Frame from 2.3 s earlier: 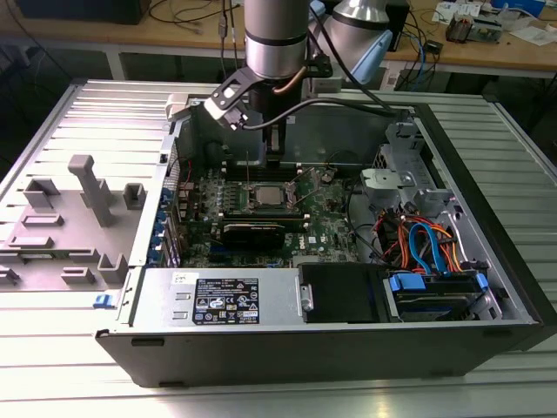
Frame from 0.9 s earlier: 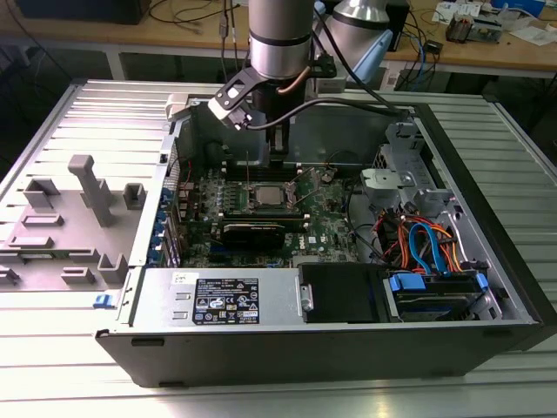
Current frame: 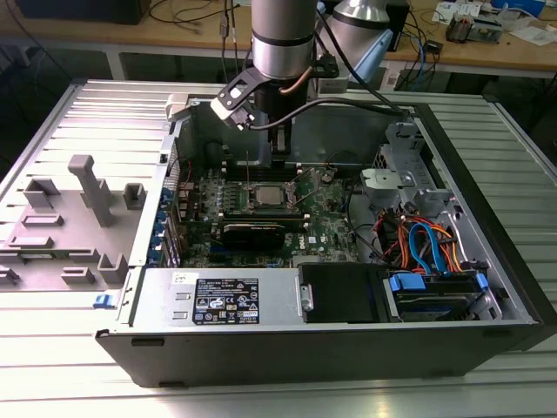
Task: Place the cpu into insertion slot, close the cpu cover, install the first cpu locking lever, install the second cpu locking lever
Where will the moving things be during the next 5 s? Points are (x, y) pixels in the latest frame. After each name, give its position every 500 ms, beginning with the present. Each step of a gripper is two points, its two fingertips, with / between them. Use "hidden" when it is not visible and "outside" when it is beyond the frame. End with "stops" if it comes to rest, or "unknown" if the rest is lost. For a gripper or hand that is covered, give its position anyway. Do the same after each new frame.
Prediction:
gripper: (278, 167)/(278, 167) (278, 167)/(278, 167) (280, 167)/(280, 167) (283, 167)/(283, 167) (284, 167)/(284, 167) (284, 166)/(284, 166) (286, 166)/(286, 166) stops

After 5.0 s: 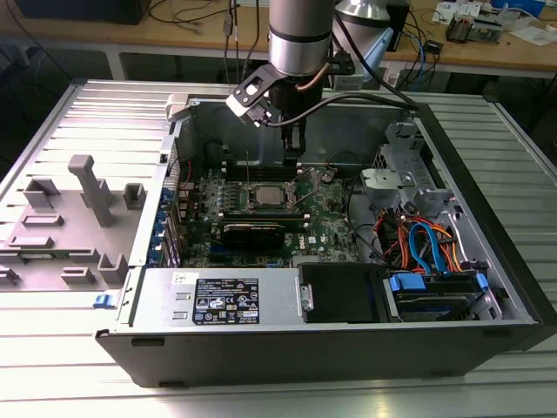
gripper: (290, 165)/(290, 165) (292, 165)/(292, 165) (295, 165)/(295, 165) (297, 165)/(297, 165) (298, 165)/(298, 165) (300, 165)/(300, 165) (300, 165)/(300, 165) (300, 165)/(300, 165) (302, 165)/(302, 165) (310, 165)/(310, 165) (325, 167)/(325, 166)

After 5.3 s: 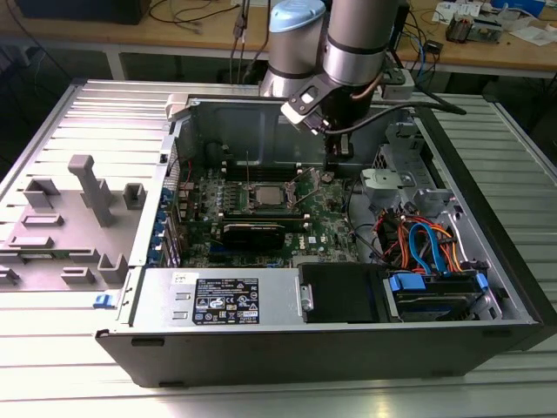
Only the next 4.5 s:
gripper: (330, 170)/(330, 170) (329, 174)/(329, 174) (328, 178)/(328, 178) (324, 179)/(324, 178) (320, 178)/(319, 178) (318, 178)/(318, 178) stops

